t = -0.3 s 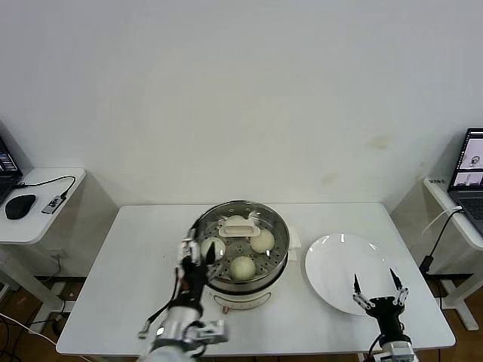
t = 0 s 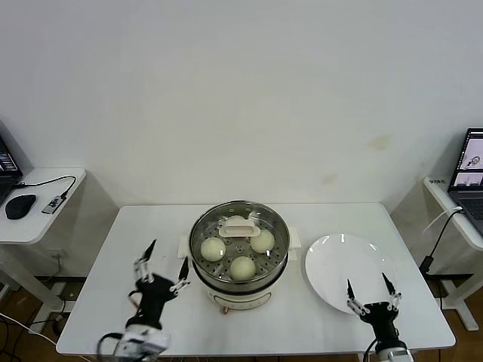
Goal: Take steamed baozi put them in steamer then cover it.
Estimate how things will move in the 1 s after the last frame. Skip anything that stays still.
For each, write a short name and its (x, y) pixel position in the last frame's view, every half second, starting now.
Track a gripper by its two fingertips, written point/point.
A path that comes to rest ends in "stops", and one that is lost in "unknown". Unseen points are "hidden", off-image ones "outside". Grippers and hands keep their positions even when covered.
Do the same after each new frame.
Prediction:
robot's left gripper: (161, 237)/(191, 254) (128, 290)/(164, 293) (119, 313)/(153, 312)
robot's right gripper: (383, 273)/(350, 277) (367, 298)/(336, 305) (358, 308)/(327, 316)

